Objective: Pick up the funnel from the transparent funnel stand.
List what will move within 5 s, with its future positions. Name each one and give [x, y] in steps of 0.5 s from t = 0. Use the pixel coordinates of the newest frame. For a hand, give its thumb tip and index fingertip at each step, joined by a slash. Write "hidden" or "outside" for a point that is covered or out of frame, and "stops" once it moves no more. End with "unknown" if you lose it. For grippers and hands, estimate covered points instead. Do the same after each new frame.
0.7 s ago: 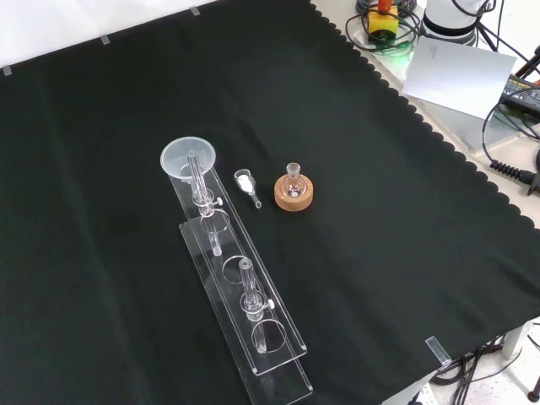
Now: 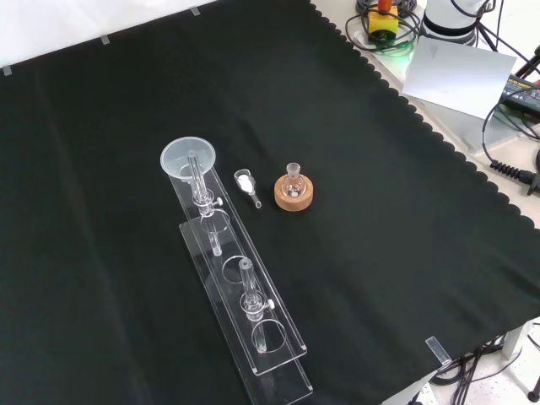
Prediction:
five-fingered robot hand: outside outside outside [213, 29]/[150, 23] [219, 62]/[149, 58] [225, 102]/[148, 99] [226, 121]/[147, 124] [227, 136]/[146, 142] [227, 146]/[145, 153] [228, 156]/[145, 165] [228, 165]/[144, 174]

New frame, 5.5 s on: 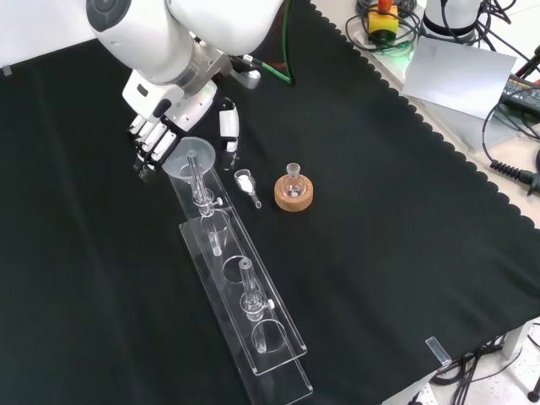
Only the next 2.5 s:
translucent plastic funnel: [189, 160] [189, 160] [189, 160] [189, 158] [190, 153] [191, 149]
five-fingered robot hand: [227, 167]/[144, 177] [226, 168]/[143, 178] [225, 168]/[143, 179] [226, 165]/[145, 176] [226, 158]/[148, 168] [227, 154]/[149, 163]

